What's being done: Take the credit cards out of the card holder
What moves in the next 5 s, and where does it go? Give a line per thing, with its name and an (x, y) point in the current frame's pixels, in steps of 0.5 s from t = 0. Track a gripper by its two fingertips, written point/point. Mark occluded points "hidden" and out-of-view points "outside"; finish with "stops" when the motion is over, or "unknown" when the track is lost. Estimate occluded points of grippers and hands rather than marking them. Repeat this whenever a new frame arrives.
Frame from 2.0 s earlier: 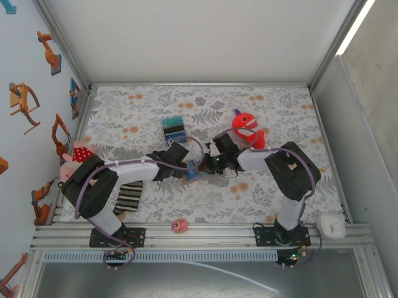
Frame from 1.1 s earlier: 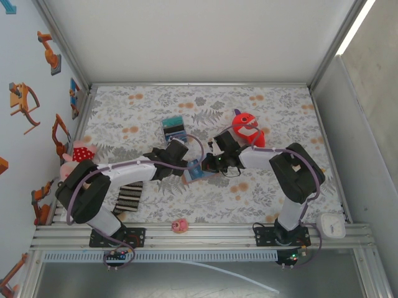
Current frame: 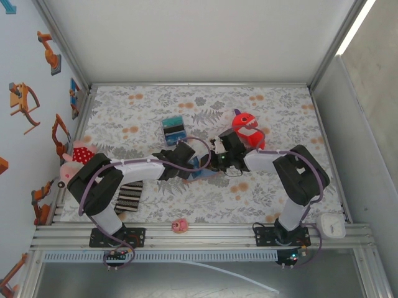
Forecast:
blue credit card: (195, 168) (200, 165) (204, 162) (203, 160) (199, 159) (200, 166) (198, 166) (195, 158) (194, 149) (194, 150) (194, 155)
robot's left gripper: (168, 156)/(186, 165) (168, 156)/(187, 165) (166, 151)/(186, 160) (161, 140)/(182, 147) (180, 141)/(194, 156) (192, 156)/(196, 165) (195, 164)/(195, 164) (186, 154)/(186, 154) (187, 148)/(187, 148) (181, 145)/(186, 152) (187, 143)/(191, 151)
robot's right gripper: (199, 165)/(200, 166) (199, 166)/(199, 166) (207, 162)/(207, 162) (209, 156)/(209, 156) (203, 158)/(203, 158) (203, 166)/(203, 166) (203, 166)/(205, 161) (204, 159)/(209, 153) (198, 151)/(200, 149) (200, 152)/(200, 152) (201, 159)/(201, 159)

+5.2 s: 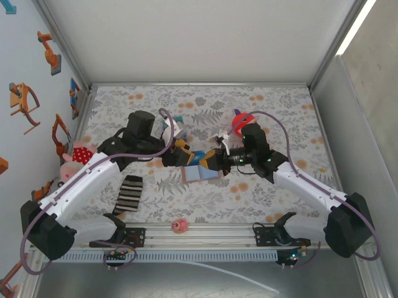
blue credit card: (193, 158) (193, 159) (182, 144) (176, 132) (175, 130) (175, 129) (176, 134) (176, 138) stops
robot's left gripper: (189, 147)/(193, 155) (194, 159)/(194, 159) (181, 142)/(181, 142) (178, 128)/(178, 129) (175, 129)/(175, 129) (177, 129)/(177, 130) (178, 132)/(178, 133) (177, 133)/(178, 135) (174, 123)/(178, 132) (159, 119)/(173, 135) (135, 129)/(156, 138)
robot's right gripper: (200, 161)/(200, 161) (200, 163)/(200, 163) (204, 160)/(211, 152) (213, 151)/(231, 142) (219, 148)/(240, 142) (220, 146)/(241, 141) (220, 146)/(241, 140) (220, 146)/(241, 141) (223, 145)/(244, 140) (234, 139)/(257, 136) (249, 141)/(274, 141)

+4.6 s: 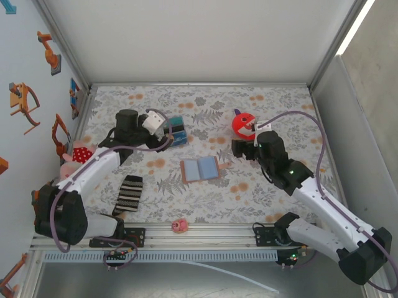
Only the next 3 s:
robot's left gripper: (155, 121)/(171, 136) (127, 133)/(150, 140) (105, 142)/(129, 140) (112, 138)/(135, 137) (114, 137)/(136, 138) (114, 140)/(135, 140) (110, 139)/(130, 136)
robot's right gripper: (238, 139)/(262, 137) (253, 142)/(278, 143) (270, 143)/(295, 149) (279, 139)/(303, 145) (288, 139)/(311, 147) (286, 139)/(309, 147) (277, 141)/(299, 146)

